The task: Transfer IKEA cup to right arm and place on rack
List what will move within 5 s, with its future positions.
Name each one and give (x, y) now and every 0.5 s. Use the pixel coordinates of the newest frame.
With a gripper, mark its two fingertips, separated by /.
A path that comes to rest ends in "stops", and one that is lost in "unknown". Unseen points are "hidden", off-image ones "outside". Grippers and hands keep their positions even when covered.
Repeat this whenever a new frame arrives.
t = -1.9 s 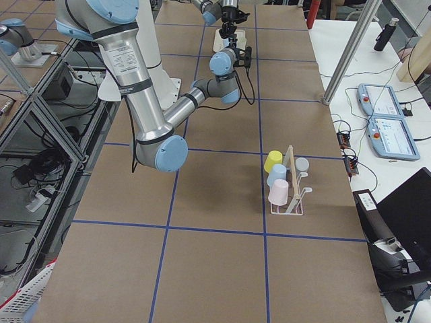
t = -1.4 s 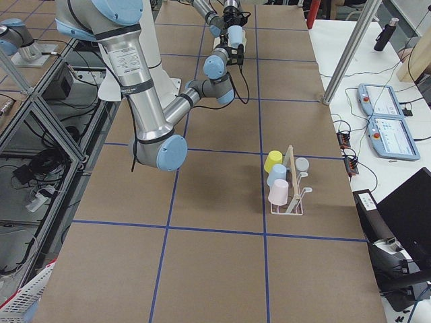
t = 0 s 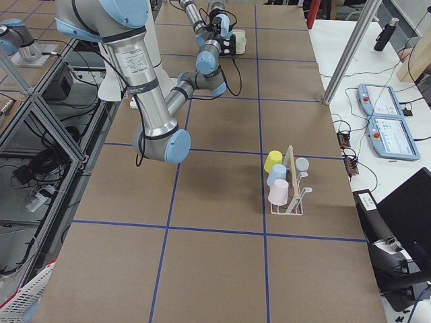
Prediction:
light blue cup: (223, 25) (221, 24) (219, 24) (230, 33) (253, 50) (285, 80) (311, 115) (311, 136) (311, 156) (311, 173) (308, 174)
robot's left gripper: (215, 28)/(216, 28) (212, 28)/(212, 28) (211, 29)/(212, 29) (209, 31)/(221, 22) (223, 36)/(233, 22) (244, 38)/(252, 26) (255, 35)/(261, 29) (261, 28)/(265, 27) (260, 25)/(263, 26) stops
robot's right gripper: (220, 20)/(221, 38) (220, 19)/(221, 37) (219, 19)/(220, 34) (220, 20)/(221, 33) (244, 42)/(246, 55) (283, 70)/(284, 84) (314, 110)/(317, 124) (328, 138)/(335, 151) (317, 154)/(323, 168) (313, 161)/(320, 175) (309, 165)/(315, 179)

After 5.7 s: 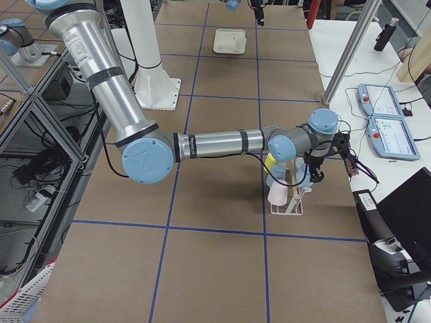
cream white cup: (240, 45) (240, 45) (240, 45) (240, 45) (240, 45) (240, 45) (240, 45) (243, 41) (245, 38) (240, 38) (236, 36)
robot's left gripper: (259, 25)/(262, 26) (258, 25)/(260, 26) (256, 27)/(258, 29) (252, 31)/(254, 35) (247, 28)/(249, 33) (241, 35)/(242, 41) (239, 39)/(239, 43) (240, 38)/(240, 38) (244, 35)/(244, 35) (237, 39)/(237, 39) (231, 35)/(231, 35)
robot's right gripper: (306, 166)/(312, 180) (301, 162)/(309, 180) (303, 155)/(311, 174) (304, 150)/(312, 168) (303, 149)/(310, 167) (302, 149)/(309, 168) (301, 147)/(308, 166) (301, 141)/(307, 159) (287, 108)/(288, 127) (268, 70)/(265, 89) (252, 42)/(249, 62)

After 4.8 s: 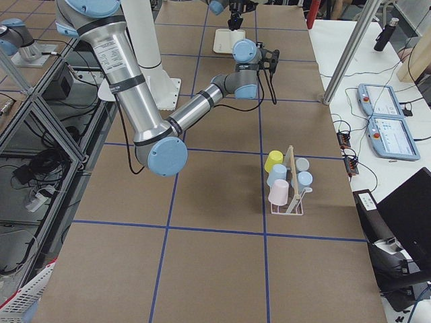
cream white cup: (237, 38) (235, 31) (232, 25) (228, 21) (223, 21) (220, 21) (225, 27) (239, 40) (258, 58) (289, 91) (307, 132)
robot's left gripper: (232, 37)/(233, 37) (228, 31)/(228, 31) (226, 26)/(226, 25) (224, 26)/(224, 26) (217, 26)/(218, 26) (214, 27)/(214, 27) (211, 29)/(216, 25) (219, 29)/(230, 15) (240, 40)/(247, 29) (263, 27)/(266, 24) (274, 6)/(274, 10)
robot's right gripper: (259, 49)/(255, 69) (238, 33)/(236, 52) (227, 26)/(226, 44) (223, 19)/(223, 37) (222, 18)/(222, 36) (221, 18)/(221, 35) (221, 20)/(221, 33) (229, 25)/(230, 38) (263, 59)/(264, 73) (296, 96)/(299, 110) (319, 131)/(324, 145)

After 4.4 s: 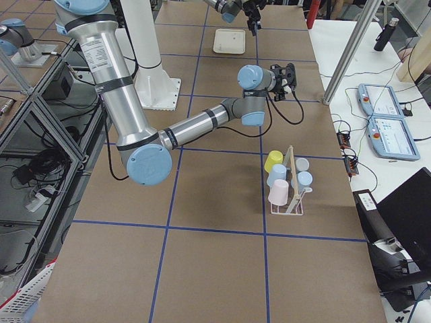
cream white cup: (286, 85) (305, 126) (322, 165) (318, 175) (314, 185) (312, 189) (311, 192) (309, 196) stops
robot's left gripper: (260, 30)/(264, 26) (274, 8)/(274, 11) (270, 2)/(268, 9) (264, 4)/(262, 10) (262, 5)/(261, 11) (262, 5)/(261, 11) (262, 5)/(261, 11) (262, 6)/(260, 12) (260, 4)/(259, 9) outside/(258, 4) outside
robot's right gripper: (293, 89)/(295, 103) (317, 126)/(322, 140) (325, 155)/(331, 170) (322, 170)/(327, 184) (318, 176)/(323, 190) (316, 180)/(321, 194) (315, 182)/(320, 196) (312, 180)/(319, 197) (304, 178)/(311, 198) (278, 182)/(283, 204) (254, 187)/(257, 209)

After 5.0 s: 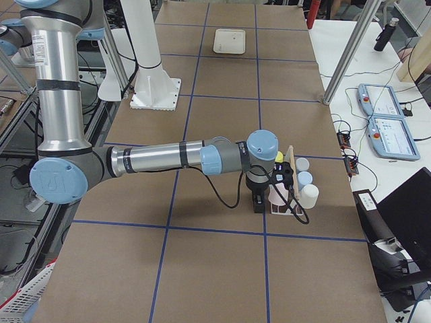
robot's right gripper: (255, 187)/(257, 209) (252, 187)/(254, 210) (252, 189)/(254, 211) (251, 189)/(253, 212) (250, 188)/(252, 211) (250, 184)/(252, 207) (250, 172)/(254, 194) (244, 171)/(247, 193) (242, 170)/(245, 192) (240, 171)/(243, 193) (245, 157)/(251, 179)

